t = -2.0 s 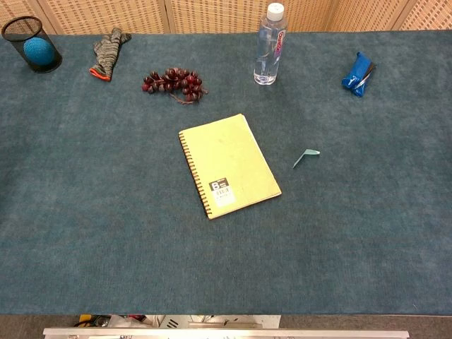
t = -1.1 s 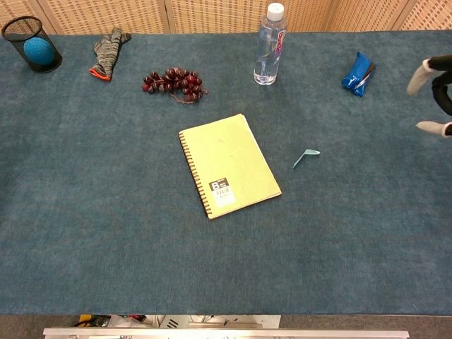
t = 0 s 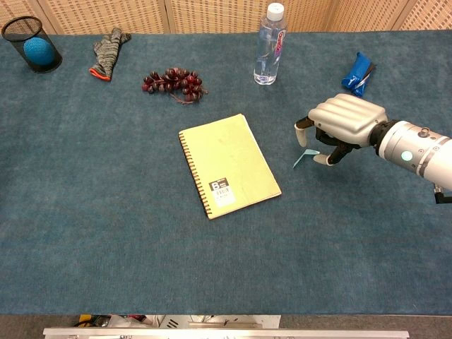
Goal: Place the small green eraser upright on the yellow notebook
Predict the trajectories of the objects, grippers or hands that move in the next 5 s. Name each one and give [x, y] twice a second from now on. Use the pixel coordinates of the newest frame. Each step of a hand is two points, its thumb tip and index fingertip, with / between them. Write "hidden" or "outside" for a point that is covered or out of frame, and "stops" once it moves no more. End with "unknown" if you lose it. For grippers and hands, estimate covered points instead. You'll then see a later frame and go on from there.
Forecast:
small pale green paper strip: [305, 155] [305, 155] [305, 155] [302, 157] [299, 153] [276, 152] [246, 158] [232, 155] [228, 153] [225, 157] [225, 157]
white five-fingered robot hand: [314, 157]/[303, 145] [306, 161]/[296, 152] [301, 165]/[291, 155] [298, 160]/[295, 157] [295, 157]/[292, 154] [270, 149]/[268, 145] [239, 154]/[239, 150] [225, 150]/[224, 146] [225, 155]/[221, 150] [227, 151]/[218, 139] [231, 142]/[222, 122]

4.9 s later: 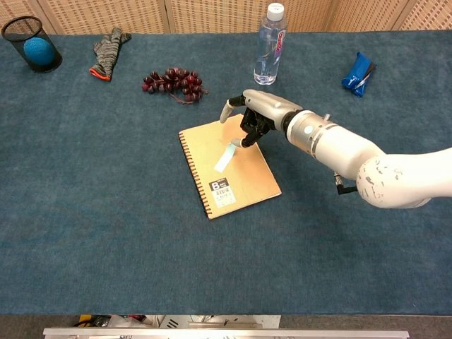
small pale green paper strip: [225, 157] [225, 157] [228, 152] stops
white five-fingered robot hand: [232, 141]/[222, 121] [229, 145]/[220, 124] [229, 145]/[219, 124] [229, 143]/[219, 120] [236, 116]/[223, 115] [252, 119]/[244, 135] [248, 125]/[241, 143] [240, 127]/[234, 146] [236, 127]/[231, 145] stops

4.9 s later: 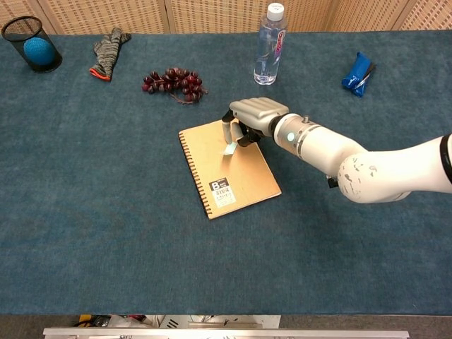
white five-fingered robot hand: [234, 124]/[230, 143] [239, 127]/[233, 147] [237, 129]/[232, 149] [237, 128]/[232, 147] [236, 126]/[231, 145] [234, 124]/[230, 143] [234, 125]/[229, 144] [241, 127]/[235, 145] [290, 98]/[284, 106] [330, 76]/[323, 75] outside

